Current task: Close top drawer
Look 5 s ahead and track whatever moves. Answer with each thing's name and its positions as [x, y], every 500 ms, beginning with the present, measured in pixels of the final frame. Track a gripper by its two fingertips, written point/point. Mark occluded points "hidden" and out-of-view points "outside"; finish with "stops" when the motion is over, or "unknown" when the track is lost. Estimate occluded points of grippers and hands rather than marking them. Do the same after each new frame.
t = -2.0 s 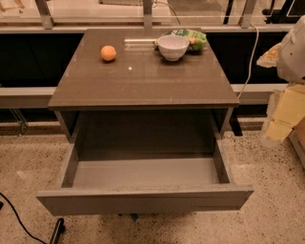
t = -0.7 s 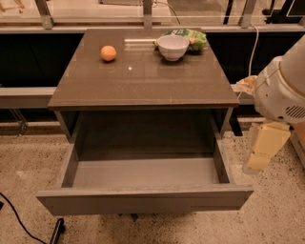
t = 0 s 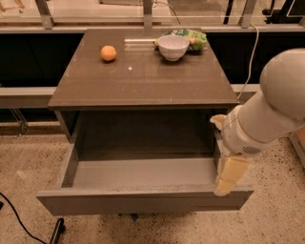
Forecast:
grey top drawer: [145, 162] [145, 162] [145, 162] [145, 162] [145, 162] [145, 156] [145, 149] [145, 141] [145, 134] [145, 131] [145, 131]
robot gripper with yellow fingers: [211, 120]/[220, 193] [201, 133]/[206, 202] [195, 142]/[199, 206] [189, 148]/[195, 207] [185, 150]/[192, 200] [184, 144]/[190, 192] [183, 136]/[187, 180] [181, 129]/[184, 169] [180, 127]/[181, 161] [182, 121]/[181, 155] [187, 112]/[185, 154]

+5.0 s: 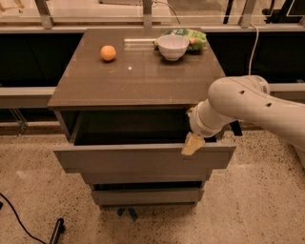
grey top drawer: [145, 131] [145, 131] [145, 131] [145, 131] [145, 131] [145, 131] [145, 131] [145, 131] [145, 129] [145, 125] [145, 120]
robot gripper with yellow fingers: [187, 112]/[185, 154] [186, 129]/[185, 159] [183, 145]/[182, 165] [177, 160]/[177, 172] [168, 168]/[168, 177] [159, 176]/[158, 183] [147, 177]/[147, 182] [143, 173]/[142, 178] [139, 168]/[139, 172] [140, 166]/[140, 170] [140, 161]/[139, 165]

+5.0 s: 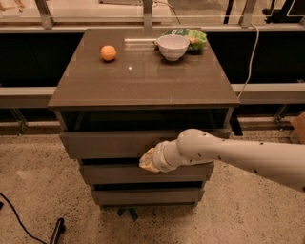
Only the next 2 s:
robot gripper with yellow fingers: [140, 161]/[139, 165] [140, 156]/[139, 160] [139, 154]/[138, 158] [138, 153]/[137, 157] [138, 152]/[137, 156]

